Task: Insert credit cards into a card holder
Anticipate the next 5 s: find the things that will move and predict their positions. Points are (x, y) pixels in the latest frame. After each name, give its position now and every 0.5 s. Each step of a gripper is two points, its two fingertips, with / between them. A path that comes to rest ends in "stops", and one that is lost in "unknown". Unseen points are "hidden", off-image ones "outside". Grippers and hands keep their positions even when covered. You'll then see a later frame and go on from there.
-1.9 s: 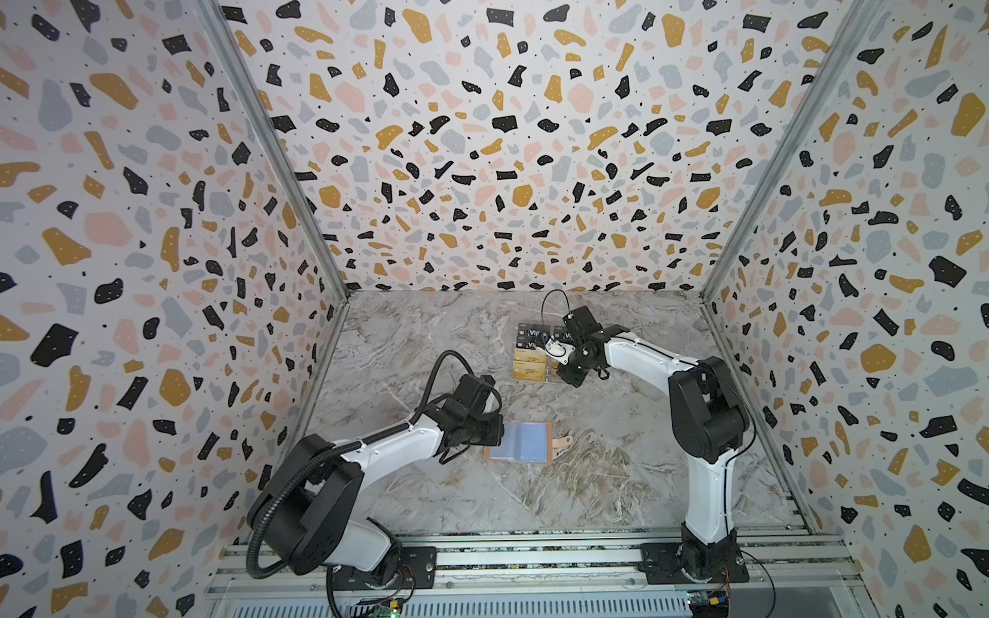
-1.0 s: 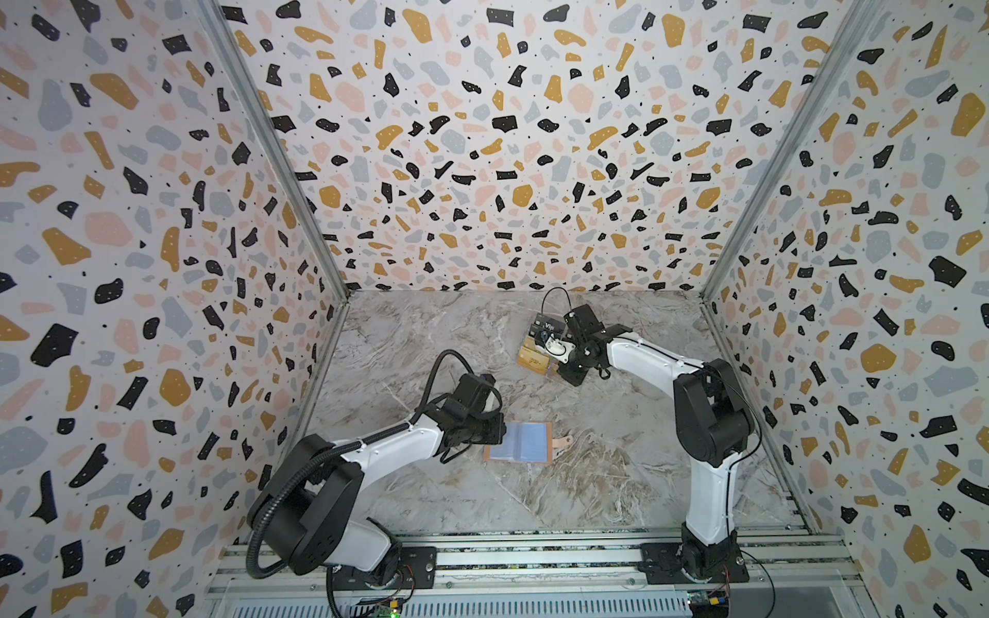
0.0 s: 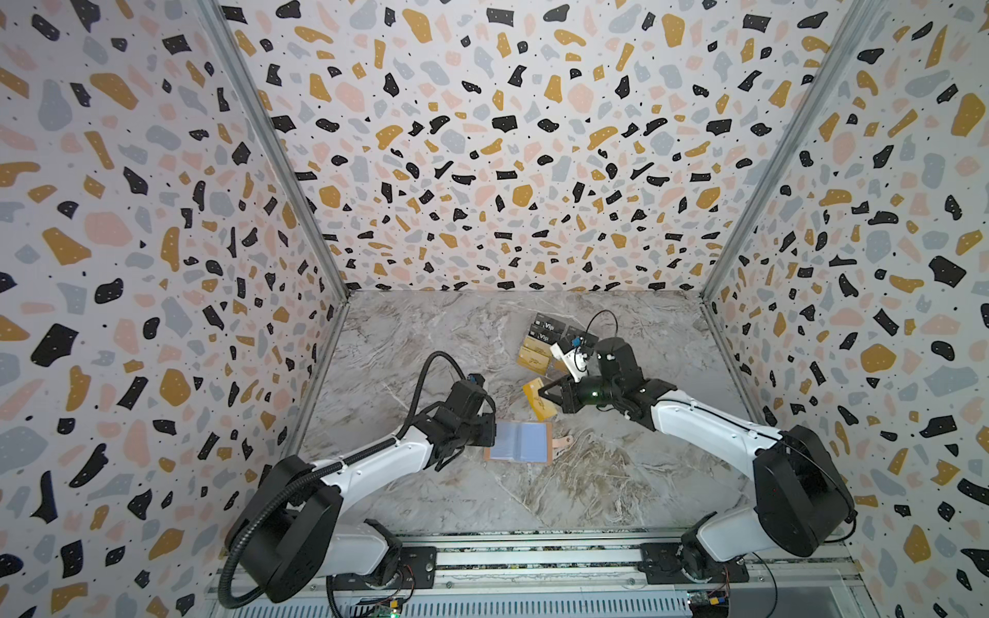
gold credit card: (538, 399) (525, 433) (526, 440) (527, 440) (527, 443) (526, 443) (524, 443) (523, 442) (525, 447) (521, 443) (519, 440)
right gripper: (541, 391)/(541, 396) (528, 426)/(528, 430) (529, 433)/(529, 437) (529, 432)/(529, 436) (528, 433)/(528, 437) (527, 433)/(527, 437) stops

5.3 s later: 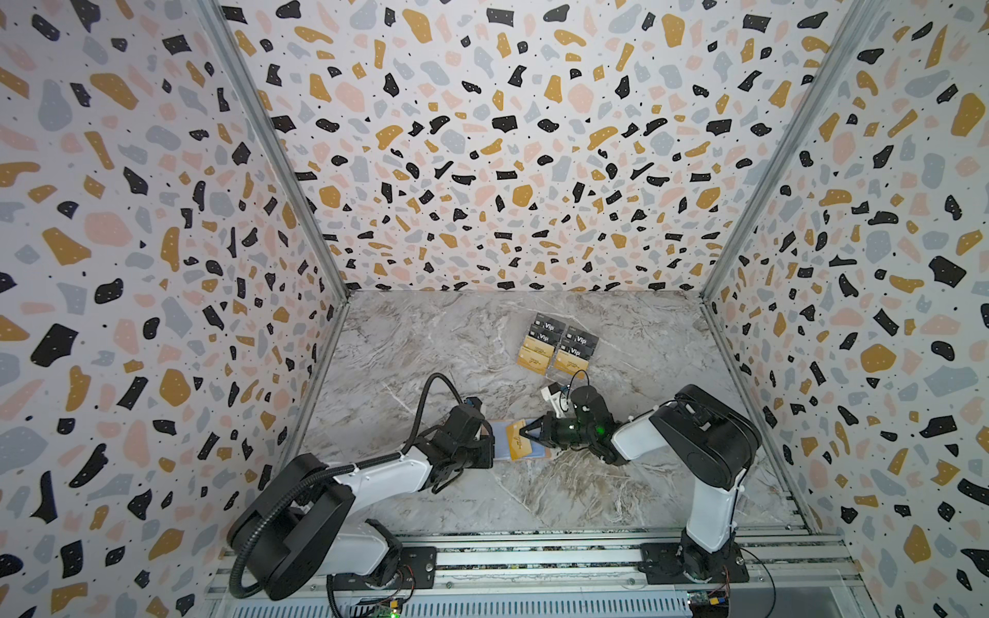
gold credit card: (518, 439) (517, 438) (515, 437) (515, 436) (514, 436) (510, 437) (508, 437) (508, 437) (508, 437) (505, 437) (497, 440)
right gripper: (519, 430)/(519, 434) (518, 429)/(518, 433) (517, 427)/(517, 431) (516, 426)/(516, 430) (515, 426)/(515, 431) (512, 427)/(512, 432) (504, 427)/(506, 433) (499, 427)/(504, 436) (498, 428)/(505, 440) (494, 430)/(504, 440) (487, 436)/(498, 448)

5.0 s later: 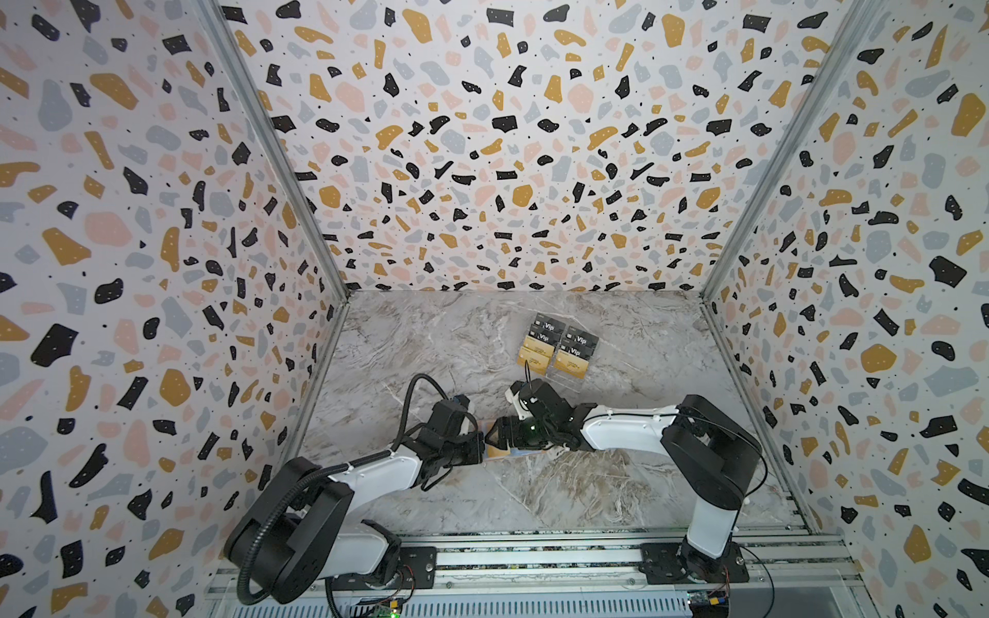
left gripper: (482, 459)/(484, 453) (479, 458)/(481, 452) (477, 451)/(479, 445) (492, 438)/(494, 432) (500, 436)/(502, 429) (507, 436)/(509, 430) (513, 438)/(515, 432) (515, 438)/(516, 431) stops
right gripper: (487, 436)/(498, 448) (490, 438)/(502, 450) (502, 430)/(513, 442) (508, 409)/(519, 419) (516, 412)/(526, 421) (521, 413)/(533, 424) (528, 441)/(539, 451) (531, 445)/(542, 455) (535, 438)/(546, 447) stops

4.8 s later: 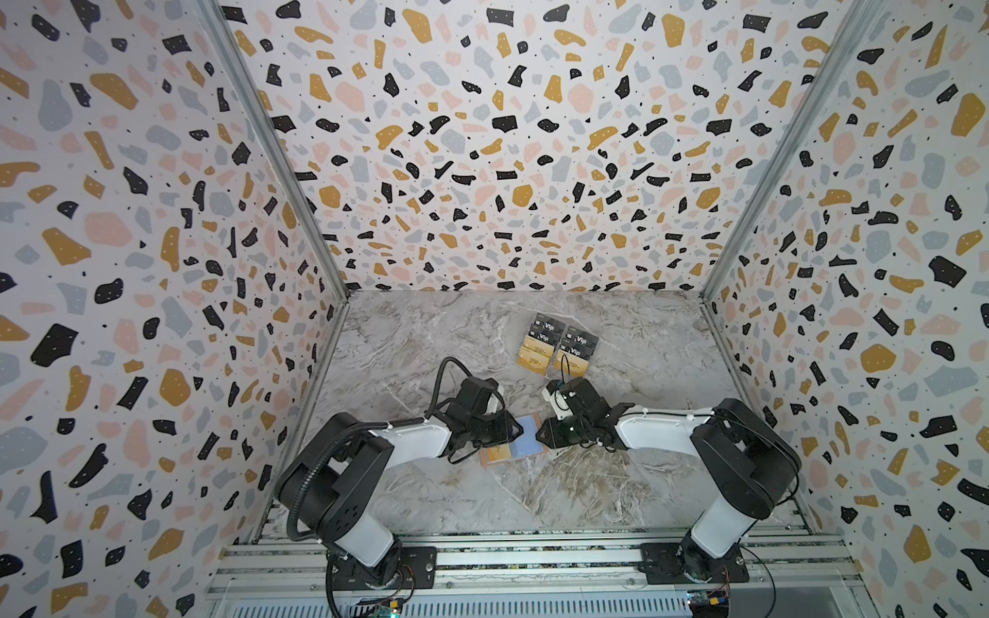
left gripper: (521, 434)/(522, 428) (523, 435)/(524, 429) (523, 436)/(525, 430) (521, 437)/(523, 432) (520, 438)/(521, 433) (518, 439)/(520, 433) (512, 441)/(516, 433) (502, 445)/(510, 432) (489, 446)/(499, 429) (492, 446)/(499, 434) (499, 445)/(502, 439)
right gripper: (536, 436)/(547, 445) (536, 436)/(547, 445) (536, 436)/(547, 445) (536, 436)/(547, 445) (541, 434)/(551, 445) (535, 436)/(546, 445) (526, 438)/(537, 446) (518, 440)/(530, 447) (504, 443)/(517, 451) (503, 427)/(515, 435) (523, 379)/(534, 388)

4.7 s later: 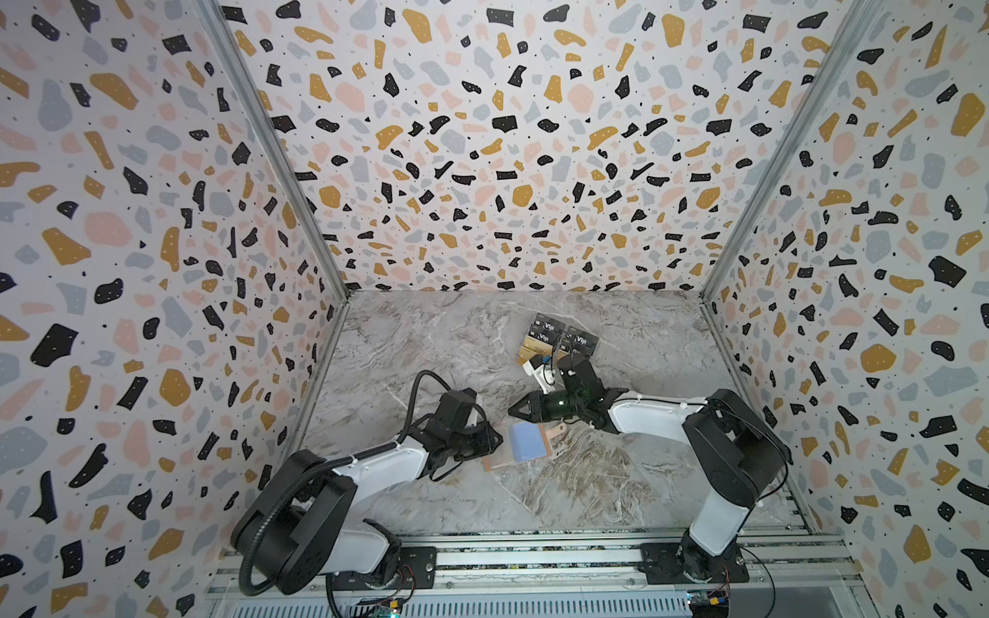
left gripper: (499, 445)/(502, 439) (499, 445)/(502, 439) (502, 440)/(505, 434) (499, 439)/(502, 433) (493, 443)/(495, 437) (486, 449)/(488, 443) stops
right gripper: (508, 409)/(521, 419) (536, 352)/(545, 361) (547, 348)/(556, 357) (537, 346)/(546, 356) (530, 349)/(539, 359) (525, 354)/(534, 364) stops

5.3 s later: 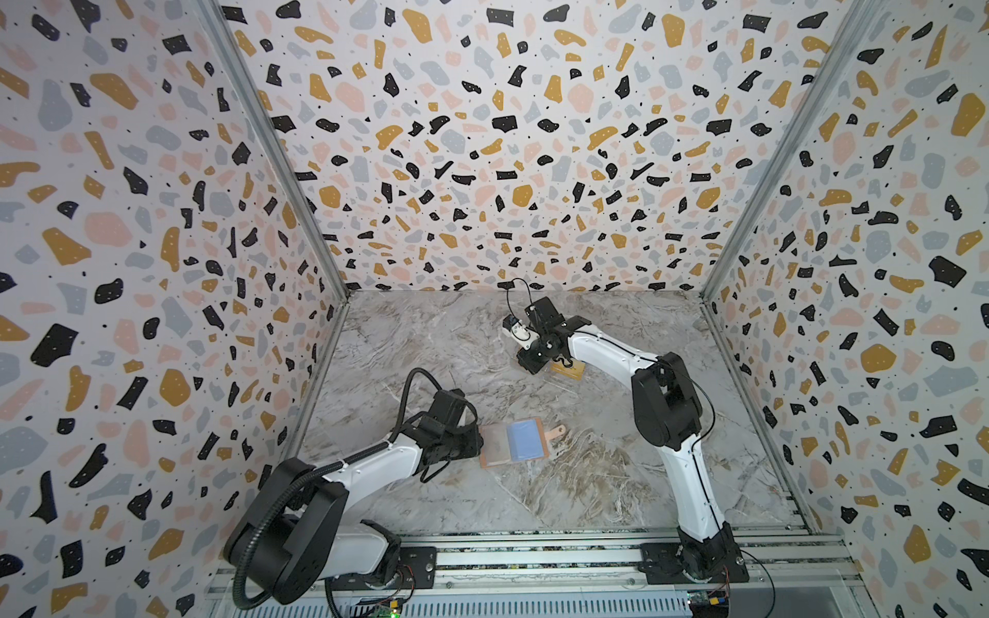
gold credit card: hidden hidden hidden hidden hidden hidden (526, 373) (529, 428) (523, 433) stops
right gripper: (521, 360)/(530, 369) (521, 361)/(530, 371) (521, 363)/(530, 372) (521, 363)/(529, 371) (522, 361)/(528, 367) (523, 356)/(526, 361) (526, 370)/(528, 374) (530, 423)/(530, 428) (526, 427)/(526, 432) stops

